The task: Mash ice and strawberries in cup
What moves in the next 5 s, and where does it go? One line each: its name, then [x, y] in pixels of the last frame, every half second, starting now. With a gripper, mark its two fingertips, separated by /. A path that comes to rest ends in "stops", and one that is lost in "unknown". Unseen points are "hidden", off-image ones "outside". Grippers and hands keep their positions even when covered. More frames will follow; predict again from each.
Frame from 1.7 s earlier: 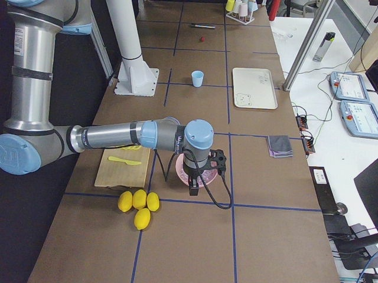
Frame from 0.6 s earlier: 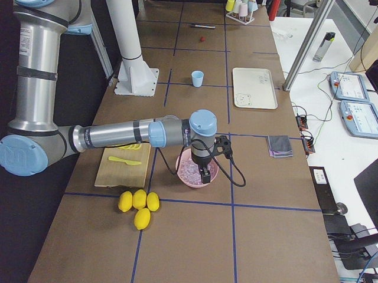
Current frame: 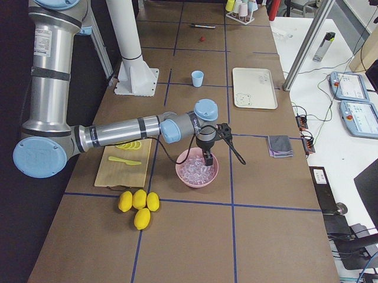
clear ice cube: [203, 163] [203, 163] [203, 163] [203, 163] [203, 160] [204, 154] [204, 149] [206, 127] [208, 104] [207, 88] [203, 77]
robot's right gripper: [203, 148]/[207, 164] [201, 146]/[205, 160] [199, 150]/[203, 162] [198, 154]/[201, 165] [197, 157]/[200, 166] [198, 159]/[199, 163] [201, 149]/[203, 152] [209, 125]/[210, 128] [209, 102]/[210, 106] [203, 80]/[204, 83] [200, 69]/[200, 72]

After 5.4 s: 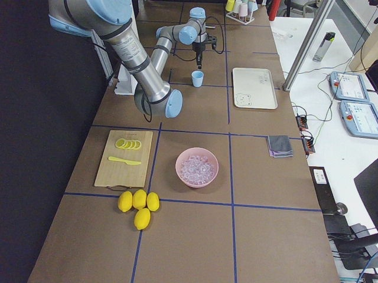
robot's right gripper: [200, 67]/[200, 69] [199, 72]/[199, 74] [197, 72]/[197, 75] [197, 67]/[197, 76] [200, 68]/[200, 76] [204, 82]/[207, 91] [207, 104]/[212, 115] [203, 130]/[208, 143] [200, 146]/[205, 160] [205, 154]/[208, 169] [204, 159]/[207, 173]

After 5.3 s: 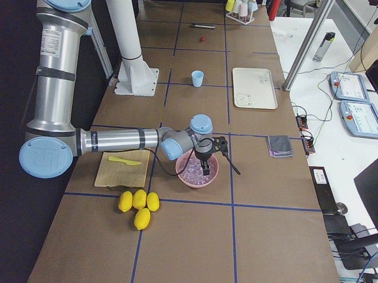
clear ice cube: [203, 171] [203, 171] [204, 164] [208, 141] [208, 117] [206, 93] [199, 74] hidden hidden hidden hidden
robot's right gripper: [203, 160]/[206, 174] [202, 164]/[204, 173] [201, 163]/[202, 168] [206, 139]/[207, 144] [212, 114]/[213, 119] [205, 89]/[205, 93] [199, 71]/[199, 74] [198, 62]/[198, 65] [198, 67]/[197, 70] [197, 70]/[197, 73] [198, 66]/[196, 74]

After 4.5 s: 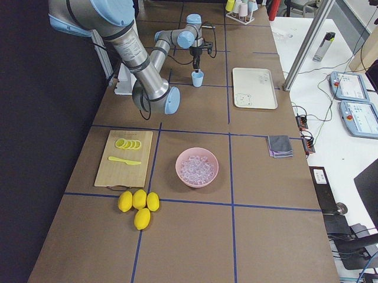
robot's right gripper: [198, 70]/[197, 73] [198, 66]/[196, 74] [202, 66]/[201, 75] [208, 82]/[210, 93] [208, 110]/[213, 122] [200, 135]/[205, 149] [195, 149]/[201, 164] [192, 157]/[198, 172] [192, 160]/[197, 175] [194, 165]/[195, 170] [196, 158]/[198, 162]

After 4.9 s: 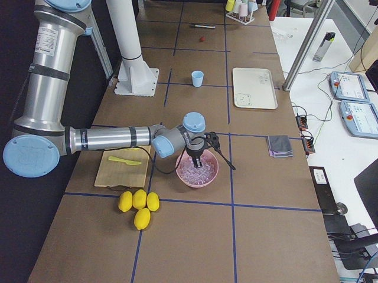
clear ice cube: [198, 167] [203, 144] [208, 120] [211, 99] [205, 83] [199, 67] hidden hidden hidden hidden hidden
robot's right gripper: [195, 162]/[196, 166] [203, 141]/[204, 146] [209, 119]/[210, 123] [209, 95]/[210, 98] [204, 75]/[204, 78] [200, 66]/[200, 68] [199, 67]/[199, 69] [199, 67]/[198, 70] [199, 63]/[197, 71] [208, 66]/[206, 75] [215, 89]/[218, 100]

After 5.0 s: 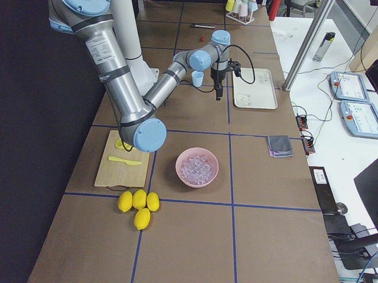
robot's left gripper: outside outside outside outside outside [212, 4]/[210, 9] [210, 18]/[209, 22] [206, 30]/[205, 35] [204, 34]/[203, 39] [204, 36]/[202, 41] [203, 38]/[202, 42]
robot's right gripper: [215, 89]/[218, 101] [211, 129]/[218, 144] [194, 167]/[200, 187] [182, 180]/[183, 202] stops

